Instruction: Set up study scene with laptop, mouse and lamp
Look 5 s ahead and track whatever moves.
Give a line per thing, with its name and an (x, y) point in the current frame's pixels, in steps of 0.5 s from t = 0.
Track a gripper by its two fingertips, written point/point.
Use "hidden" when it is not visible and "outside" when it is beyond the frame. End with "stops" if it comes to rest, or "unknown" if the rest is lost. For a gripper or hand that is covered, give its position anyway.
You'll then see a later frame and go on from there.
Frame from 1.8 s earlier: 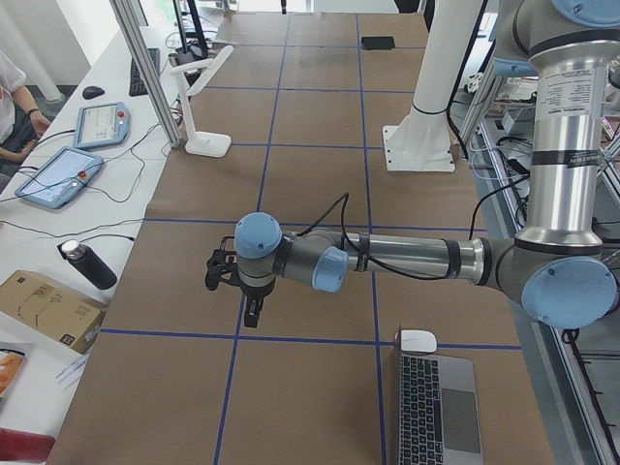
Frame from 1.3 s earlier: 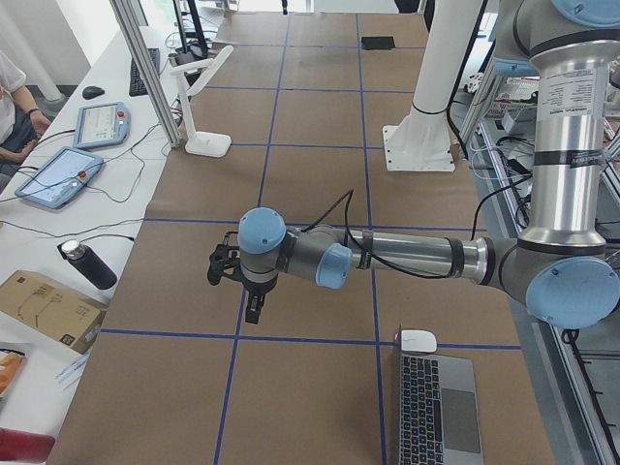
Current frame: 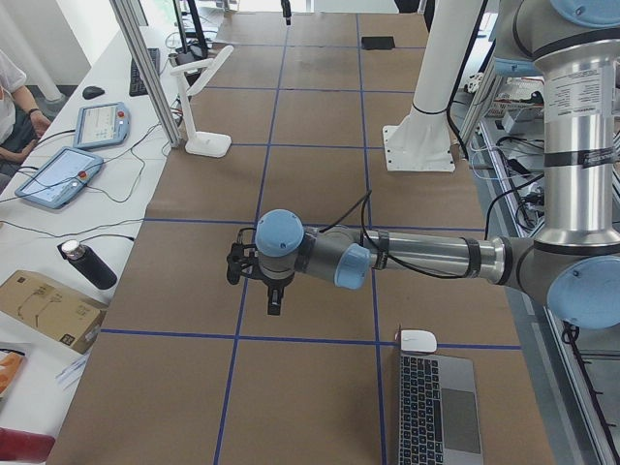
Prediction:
grey laptop: (436, 409) (436, 409) (436, 409) (436, 409) (436, 409) (436, 409) (436, 409) (437, 409) (438, 409) (413, 409) (370, 375)
robot's left gripper: (274, 306)/(278, 272) (322, 326)/(316, 291) (365, 375)/(345, 338) (405, 394)/(373, 361) (423, 393)/(387, 366) (433, 403)/(397, 379) (432, 406)/(397, 384) (431, 409)/(397, 390) (423, 406)/(396, 392) (395, 390)/(392, 389) (377, 369)/(375, 367)

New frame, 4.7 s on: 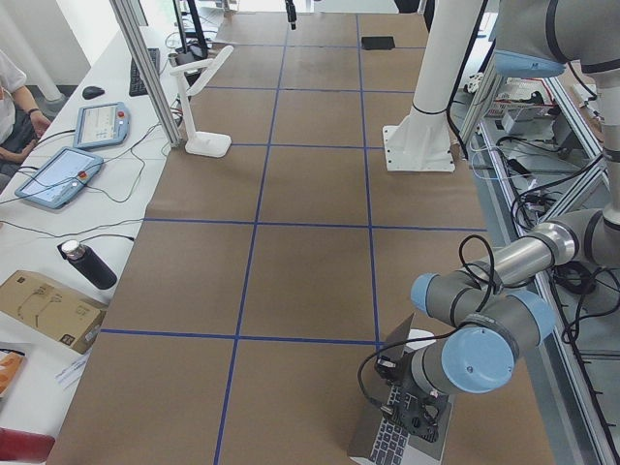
grey laptop: (403, 409) (355, 359) (307, 310) (259, 261) (262, 201) (270, 152) (276, 145) (283, 138) (282, 137) (278, 139) (276, 140)
robot's left gripper: (391, 382)/(388, 381) (367, 363)/(365, 362) (308, 318)/(306, 316) (247, 224)/(246, 223) (237, 140)/(236, 139) (256, 99)/(254, 98) (259, 84)/(257, 84) (265, 87)/(264, 87) (259, 93)/(258, 92) (254, 101)/(253, 101) (253, 104)/(252, 104)

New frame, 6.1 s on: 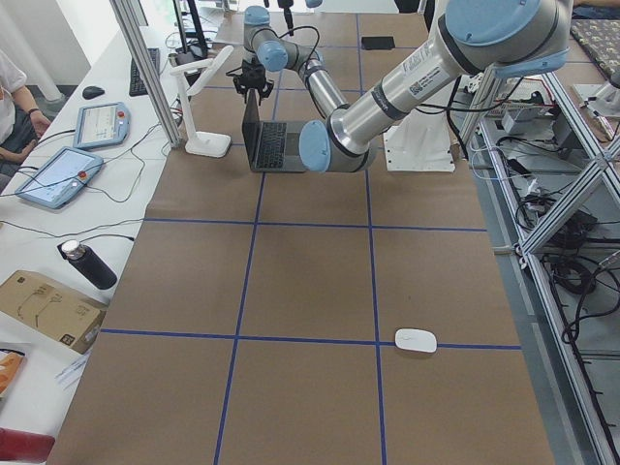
robot's left gripper: (260, 105)/(247, 103) (287, 106)/(262, 101) (302, 133)/(280, 120) (309, 161)/(295, 143) (308, 165)/(298, 145) (307, 160)/(298, 140) (307, 154)/(298, 133) (308, 149)/(299, 127) (305, 146)/(297, 125) stops
robot's right gripper: (294, 37)/(292, 29) (293, 36)/(292, 29) (293, 36)/(291, 29) (294, 33)/(293, 26) (316, 30)/(312, 23) (344, 28)/(336, 24) (360, 25)/(350, 26) (362, 32)/(352, 35) (367, 36)/(358, 40) (372, 35)/(364, 40) (374, 37)/(366, 42)

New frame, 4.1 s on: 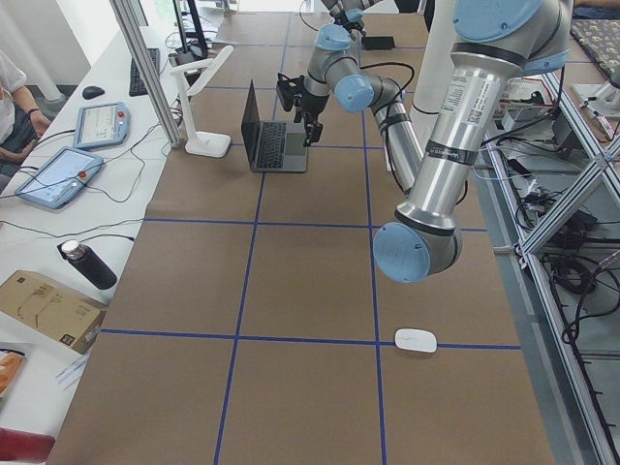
robot's right gripper: (368, 36)/(359, 40) (373, 36)/(364, 40) (374, 37)/(366, 42) (375, 37)/(368, 42) (377, 38)/(370, 42) (378, 40)/(371, 45) (378, 43)/(373, 46) (376, 45)/(376, 45) (375, 47)/(375, 47) (370, 45)/(370, 45) (343, 33)/(343, 33)

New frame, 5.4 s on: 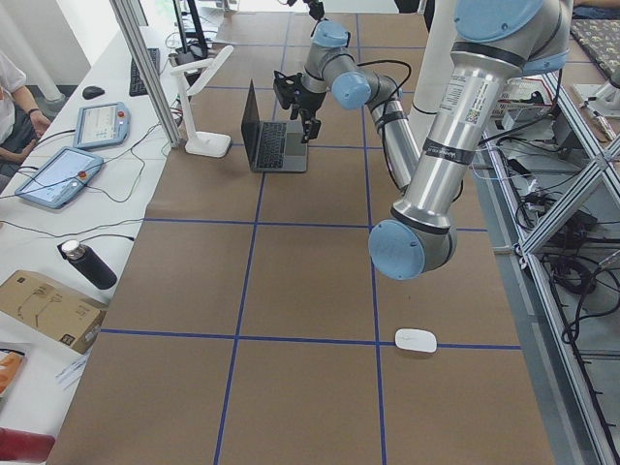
black mouse pad: hidden hidden hidden (297, 68) (294, 77) (293, 84) (293, 90) (295, 97) stops
robot's left gripper: (303, 143)/(293, 121) (303, 143)/(293, 121) (303, 141)/(294, 119) (303, 141)/(293, 119) (303, 141)/(293, 119) (303, 139)/(293, 117) (303, 137)/(293, 114) (304, 136)/(294, 113) (304, 137)/(294, 114) (302, 141)/(293, 118) (296, 154)/(291, 132)
robot's right gripper: (328, 28)/(328, 28) (311, 34)/(311, 34) (299, 52)/(299, 52) (295, 63)/(295, 63) (292, 73)/(292, 73) (289, 81)/(289, 81) (286, 87)/(287, 88) (279, 84)/(281, 89) (269, 70)/(272, 76) (274, 55)/(277, 57) (279, 36)/(281, 35)

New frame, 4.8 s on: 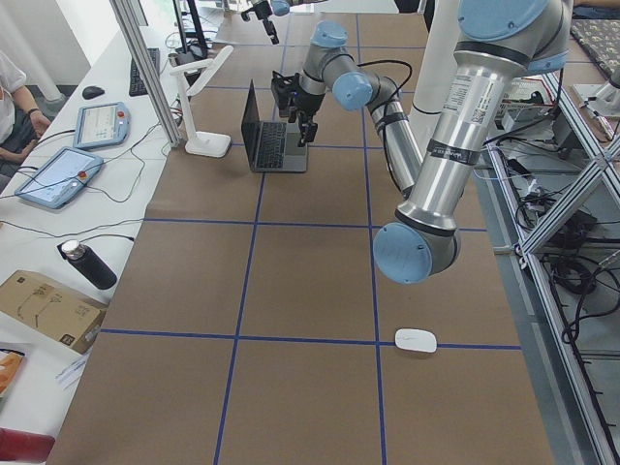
robot's left gripper: (300, 146)/(291, 124) (295, 171)/(294, 151) (307, 219)/(312, 197) (338, 283)/(340, 255) (372, 335)/(370, 303) (389, 350)/(385, 318) (396, 345)/(392, 314) (400, 349)/(397, 319) (400, 349)/(399, 319) (406, 351)/(406, 321) (411, 354)/(410, 325)
robot's right gripper: (278, 45)/(280, 45) (281, 24)/(282, 20) (281, 17)/(281, 10) (278, 16)/(279, 9) (278, 19)/(279, 12) (280, 24)/(280, 17) (281, 27)/(281, 19) (281, 28)/(282, 21) stops

